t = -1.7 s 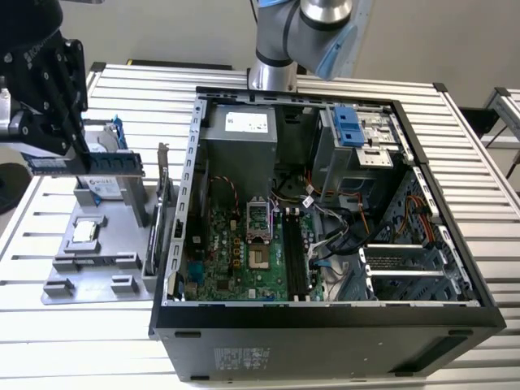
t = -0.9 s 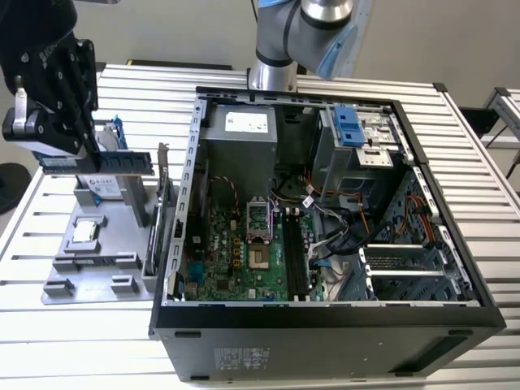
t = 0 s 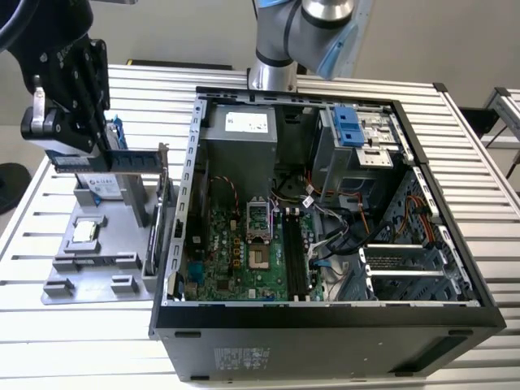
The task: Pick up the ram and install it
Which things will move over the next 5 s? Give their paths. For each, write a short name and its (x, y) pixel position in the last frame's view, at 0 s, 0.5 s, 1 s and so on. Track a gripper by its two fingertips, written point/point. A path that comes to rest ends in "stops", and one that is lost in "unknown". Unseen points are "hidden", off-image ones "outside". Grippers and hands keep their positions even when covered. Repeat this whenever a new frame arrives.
RAM stick: (106, 162) (112, 161) (119, 161) (125, 160) (131, 160) (137, 159) (142, 158) (148, 158) (154, 157) (160, 156) (167, 156)
black two-finger gripper: (101, 169)/(104, 164) (108, 169)/(111, 164) (114, 168)/(117, 163) (120, 168)/(123, 163) (126, 167)/(129, 162) (132, 166)/(135, 161) (138, 166)/(141, 161) (144, 165)/(146, 160) (150, 164)/(152, 159) (156, 164)/(159, 159) (163, 163)/(165, 158)

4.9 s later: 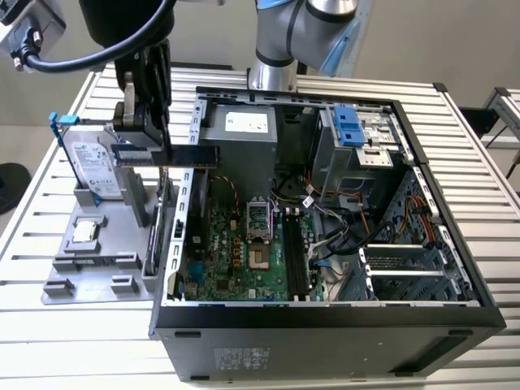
RAM stick: (166, 156) (172, 155) (179, 155) (184, 155) (190, 154) (195, 154) (200, 154) (206, 154) (213, 153) (219, 153) (226, 153)
black two-finger gripper: (162, 163)/(164, 158) (168, 163)/(170, 158) (174, 162)/(176, 157) (180, 162)/(182, 157) (186, 161)/(187, 157) (191, 161)/(193, 156) (196, 161)/(198, 156) (202, 160)/(204, 156) (208, 160)/(210, 155) (215, 160)/(216, 155) (221, 160)/(223, 155)

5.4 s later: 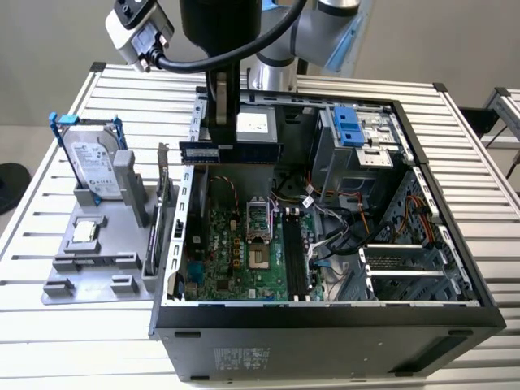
RAM stick: (231, 153) (236, 153) (243, 153) (249, 153) (254, 153) (260, 153) (266, 153) (271, 153) (276, 153) (282, 153) (287, 153)
black two-finger gripper: (227, 160)/(227, 155) (233, 160)/(234, 155) (239, 160)/(240, 155) (245, 160)/(245, 155) (251, 160)/(251, 155) (256, 160)/(256, 155) (262, 160)/(262, 155) (268, 160)/(268, 155) (274, 160)/(274, 155) (279, 160)/(279, 155) (284, 159)/(284, 154)

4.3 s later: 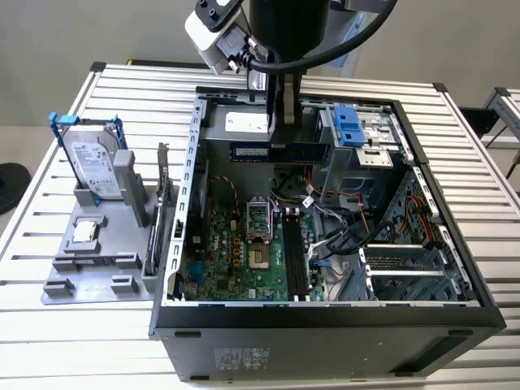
RAM stick: (279, 153) (285, 153) (290, 153) (294, 152) (299, 152) (304, 152) (308, 152) (312, 152) (317, 152) (322, 153) (322, 152)
black two-finger gripper: (277, 160)/(277, 155) (282, 160)/(282, 155) (287, 159)/(287, 154) (292, 159)/(292, 154) (298, 159)/(297, 154) (302, 159)/(302, 154) (307, 159)/(306, 154) (311, 159)/(310, 154) (316, 159)/(315, 154) (321, 159)/(320, 154) (321, 159)/(320, 154)

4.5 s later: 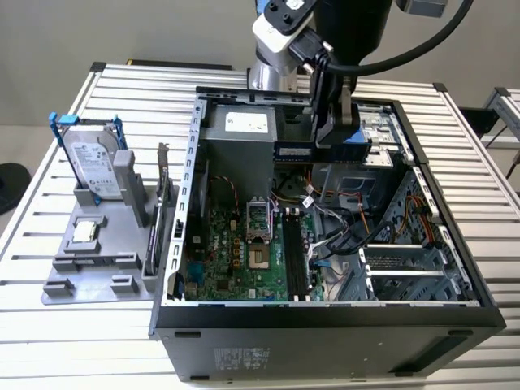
RAM stick: (322, 153) (322, 152) (323, 152) (323, 151) (322, 147) (321, 142) (320, 137) (318, 131) (317, 126) (316, 121) (315, 116)
black two-finger gripper: (321, 159)/(320, 154) (321, 159)/(320, 154) (321, 158)/(321, 153) (322, 158)/(321, 153) (321, 154)/(320, 149) (319, 148)/(318, 144) (318, 143)/(317, 138) (317, 138)/(316, 133) (315, 133)/(315, 128) (314, 127)/(313, 123) (313, 123)/(312, 118)

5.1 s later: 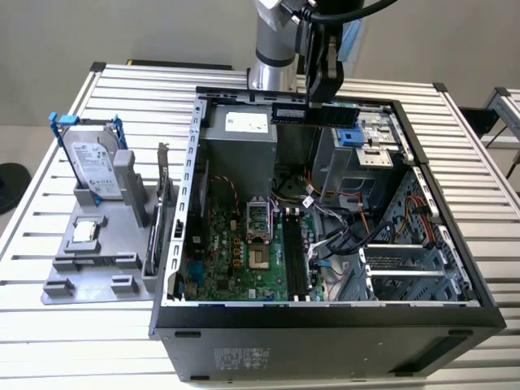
RAM stick: (315, 115) (314, 110) (312, 105) (312, 100) (311, 96) stops
black two-finger gripper: (313, 122)/(312, 117) (312, 116)/(311, 112) (311, 111)/(310, 107) (309, 107)/(309, 103) (308, 102)/(308, 98) stops

